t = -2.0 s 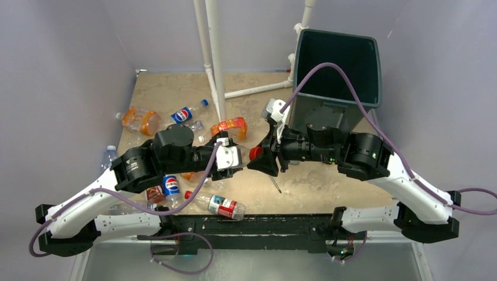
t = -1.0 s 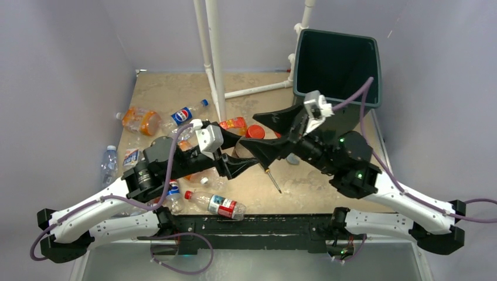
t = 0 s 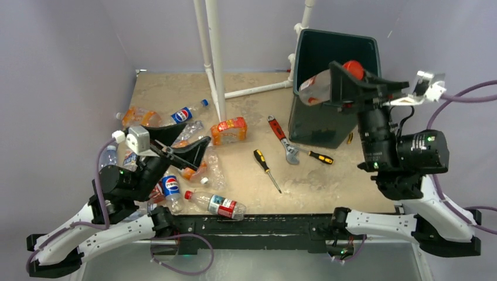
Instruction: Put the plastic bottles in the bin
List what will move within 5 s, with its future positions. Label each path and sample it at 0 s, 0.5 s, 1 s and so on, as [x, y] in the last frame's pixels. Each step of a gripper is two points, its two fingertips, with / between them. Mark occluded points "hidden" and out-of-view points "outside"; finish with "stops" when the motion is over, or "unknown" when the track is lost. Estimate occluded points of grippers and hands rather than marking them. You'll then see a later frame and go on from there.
clear bottle with large red cap: [327, 84] [320, 71] [313, 82] [316, 85] hidden hidden hidden hidden hidden hidden hidden
red-capped bottle with red and white label: [217, 205] [217, 205] [217, 205] [217, 205] [217, 205] [217, 205] [217, 205] [216, 205] [214, 204] [211, 210] [220, 193]
robot's left gripper: [188, 122]/[211, 136] [173, 129]/[197, 130] [160, 137]/[181, 134] [162, 142]/[184, 138] [173, 141]/[197, 138] [179, 148]/[203, 143] [182, 156]/[206, 151] [186, 165]/[209, 160] [183, 166]/[205, 160] [183, 164]/[205, 158] [177, 135]/[196, 129]
robot's right gripper: [327, 61]/[341, 59] [327, 40]/[339, 44] [317, 58]/[328, 62] [313, 56]/[336, 65] [271, 71]/[295, 59] [233, 173]/[247, 152] [242, 194]/[254, 178] [235, 223]/[242, 204] [227, 224]/[236, 204] [230, 224]/[235, 209] [236, 206]/[243, 189]

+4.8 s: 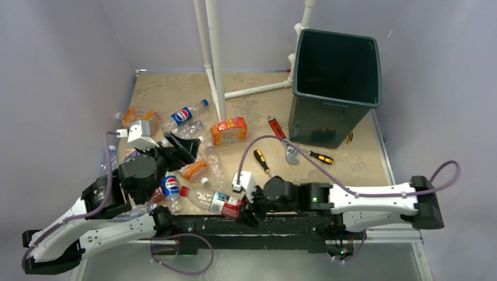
red-capped bottle with red and white label: [217, 203] [228, 174] [237, 151] [236, 150] [235, 150] [239, 161] [242, 168] [242, 170] [242, 170] [257, 142] [294, 84]
robot's left gripper: [179, 146]/[199, 140] [185, 119]/[203, 119] [222, 124]/[237, 137] [250, 145]/[254, 156] [242, 147]/[245, 153] [244, 159]/[247, 166] [246, 165]/[249, 172] [247, 167]/[249, 174] [245, 168]/[247, 176] [211, 143]/[226, 160] [189, 140]/[206, 148]
robot's right gripper: [235, 219]/[240, 202] [235, 187]/[244, 174] [240, 181]/[247, 167] [243, 181]/[248, 165] [240, 187]/[250, 161] [283, 149]/[293, 126] [234, 154]/[250, 136] [235, 132]/[253, 119] [231, 136]/[237, 131] [252, 118]/[259, 112] [332, 45]/[344, 44]

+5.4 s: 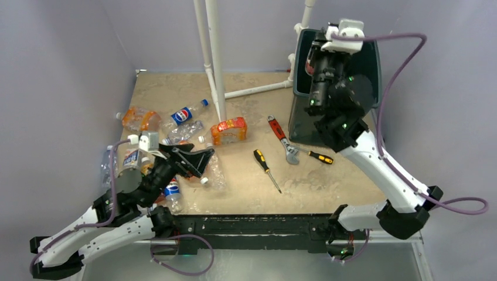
red-capped bottle with red and white label: [315, 61] [318, 71] [313, 85] [317, 89] hidden hidden hidden hidden hidden hidden hidden
clear unlabelled bottle with white and blue cap: [215, 168] [215, 168] [215, 168] [215, 168] [215, 168] [215, 168] [215, 167] [212, 161] [221, 163] [234, 165] [243, 157]
robot's left gripper: [195, 143]/[213, 149] [206, 150]/[225, 154] [205, 154]/[224, 158] [203, 157]/[224, 160] [190, 155]/[209, 152] [178, 163]/[195, 155] [177, 165]/[194, 157] [174, 166]/[190, 158] [176, 166]/[193, 158] [174, 155]/[192, 148] [213, 142]/[229, 154]
robot's right gripper: [326, 26]/[339, 27] [334, 39]/[344, 41] [316, 65]/[324, 67] [314, 59]/[338, 66] [268, 91]/[290, 78] [228, 179]/[241, 162] [213, 182]/[230, 171] [210, 181]/[228, 172] [223, 182]/[235, 176] [237, 190]/[245, 178] [245, 182]/[250, 169]

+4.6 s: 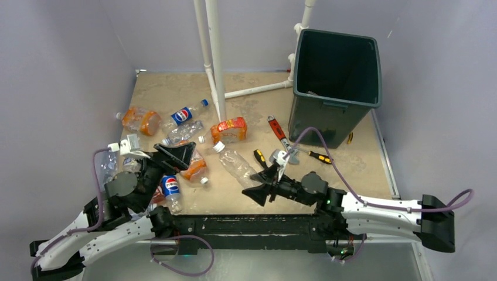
clear unlabelled bottle with white and blue cap: [238, 166] [246, 153] [247, 149] [243, 149] [233, 158] [234, 159] [235, 160] [234, 160] [237, 159] [282, 115] [312, 80]
robot's left gripper: [177, 146]/[194, 142] [225, 144]/[240, 159] [246, 147]/[256, 159] [245, 147]/[251, 156] [239, 154]/[245, 165] [240, 156]/[245, 169] [236, 154]/[242, 166] [236, 153]/[241, 166] [227, 144]/[242, 170] [187, 131]/[208, 152] [172, 134]/[195, 137]
robot's right gripper: [242, 190]/[249, 177] [244, 179]/[248, 167] [242, 179]/[246, 166] [232, 179]/[241, 159] [255, 167]/[267, 144] [239, 152]/[257, 133] [241, 140]/[255, 125] [236, 137]/[242, 130] [237, 137]/[241, 132] [285, 99]/[292, 94] [340, 58]/[350, 58]

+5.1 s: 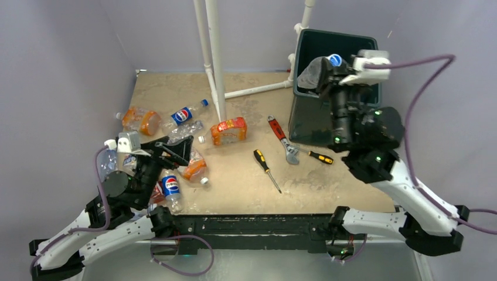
clear unlabelled bottle with white and blue cap: [317, 72] [331, 56] [325, 70] [320, 82] hidden hidden hidden hidden hidden hidden hidden
robot's left gripper: [169, 135]/[192, 135] [182, 139]/[204, 138] [182, 146]/[203, 142] [166, 146]/[186, 137] [168, 149]/[189, 140] [174, 159]/[196, 149] [175, 170]/[197, 157] [174, 168]/[191, 156] [168, 169]/[186, 157] [163, 169]/[180, 156] [162, 170]/[178, 157]
robot's right gripper: [328, 56]/[339, 56] [350, 36]/[359, 39] [343, 54]/[351, 58] [319, 71]/[332, 76] [324, 66]/[346, 73] [250, 122]/[266, 110] [238, 173]/[250, 162] [216, 188]/[229, 177] [206, 186]/[221, 176] [203, 184]/[217, 175] [193, 186]/[207, 176]

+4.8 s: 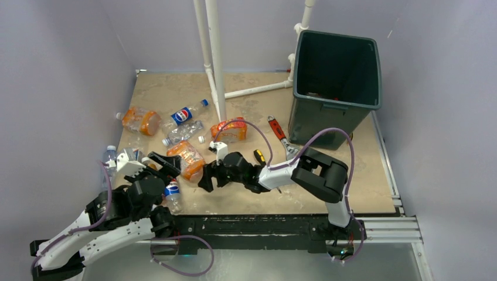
crushed bottle with orange label: [188, 161] [186, 159] [194, 165] [204, 165] [210, 161] [222, 158] [237, 156] [237, 155] [233, 154] [233, 160] [229, 164]
robot's left gripper: [162, 169]/[179, 156] [161, 171]/[176, 157] [161, 171]/[176, 158] [153, 166]/[166, 152] [143, 157]/[160, 144] [173, 136]/[197, 145] [211, 137]/[228, 164] [207, 138]/[219, 166] [206, 130]/[219, 160] [230, 141]/[241, 171] [230, 140]/[238, 171]
robot's right gripper: [199, 185]/[213, 175] [188, 184]/[201, 176] [200, 186]/[205, 182] [221, 188]/[225, 183] [231, 184]/[234, 177] [244, 176]/[248, 168] [263, 183]/[266, 174] [260, 180]/[262, 170] [256, 175]/[259, 165] [258, 177]/[261, 168] [255, 180]/[258, 171]

